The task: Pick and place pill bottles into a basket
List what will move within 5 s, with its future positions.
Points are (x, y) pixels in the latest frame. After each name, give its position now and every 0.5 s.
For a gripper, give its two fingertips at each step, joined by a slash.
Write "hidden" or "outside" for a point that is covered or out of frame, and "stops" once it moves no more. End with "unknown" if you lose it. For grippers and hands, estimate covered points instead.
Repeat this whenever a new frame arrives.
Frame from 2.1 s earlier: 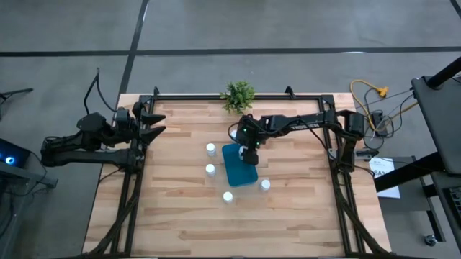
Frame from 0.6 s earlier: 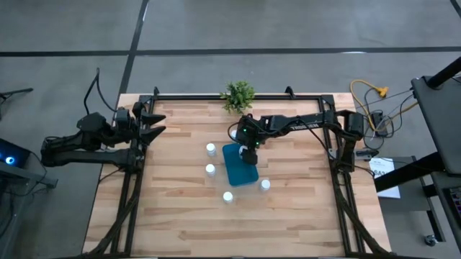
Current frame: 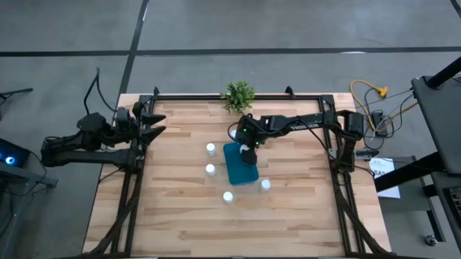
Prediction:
robot's left gripper: (168, 117)/(168, 126) (168, 117)/(168, 126) (169, 118)/(169, 127) (166, 117)/(166, 126) (165, 118)/(165, 126) (167, 119)/(166, 128) (175, 124)/(174, 133) (179, 126)/(178, 135) (183, 129)/(183, 138) (186, 133)/(185, 142) (187, 131)/(188, 140)
robot's right gripper: (240, 156)/(241, 146) (238, 155)/(240, 145) (242, 153)/(243, 143) (247, 155)/(247, 145) (258, 168)/(258, 157) (262, 167)/(265, 157) (275, 163)/(275, 156) (284, 159)/(284, 154) (287, 160)/(287, 160) stops

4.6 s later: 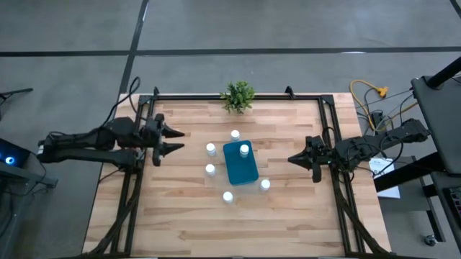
robot's left gripper: (186, 135)/(186, 144) (188, 129)/(190, 138) (189, 125)/(191, 138) (192, 123)/(195, 138) (195, 127)/(198, 141) (201, 133)/(204, 147) (206, 134)/(209, 148) (208, 134)/(211, 147) (207, 133)/(209, 146) (211, 137)/(211, 150) (215, 134)/(215, 147)

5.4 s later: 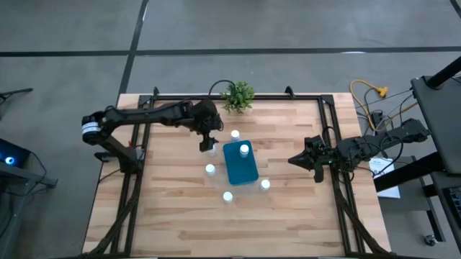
robot's left gripper: (220, 126)/(220, 139) (229, 122)/(230, 135) (234, 121)/(234, 134) (235, 121)/(235, 134) (235, 123)/(236, 135) (237, 121)/(238, 133) (237, 123)/(238, 135) stops

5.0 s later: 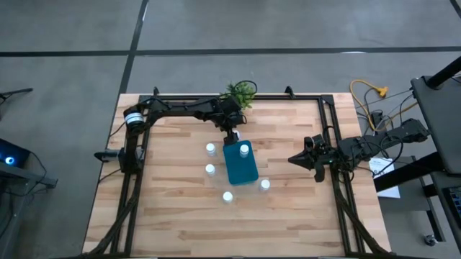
white pill bottle: (236, 136) (235, 135) (235, 135) (237, 129) (236, 123) (236, 127) (236, 130) (236, 136) (235, 143) (235, 148) (235, 150)
robot's left gripper: (238, 126)/(240, 137) (239, 129)/(240, 134) (239, 128)/(239, 134) (240, 123)/(241, 129) (239, 117)/(239, 123) (240, 113)/(241, 119) (238, 124)/(238, 131) (238, 132)/(237, 138) (238, 137)/(238, 144) (239, 141)/(238, 148) (239, 144)/(239, 150)

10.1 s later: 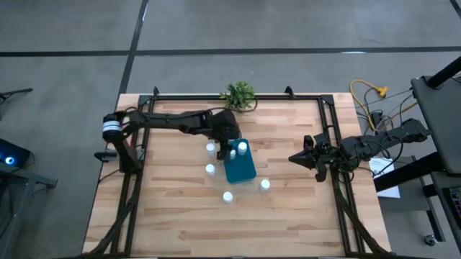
robot's left gripper: (238, 137)/(238, 146) (225, 115)/(226, 125) (212, 119)/(213, 128) (210, 132)/(211, 141) (199, 128)/(200, 137) (194, 134)/(195, 142) (189, 133)/(189, 141) (188, 140)/(188, 140) (182, 140)/(182, 140) stops
robot's right gripper: (289, 159)/(289, 159) (289, 158)/(289, 158) (287, 158)/(287, 158) (283, 161)/(283, 161) (281, 160)/(281, 160) (275, 162)/(275, 162) (275, 158)/(275, 158) (274, 162)/(274, 162) (274, 161)/(274, 158) (271, 168)/(273, 160) (268, 176)/(270, 167)

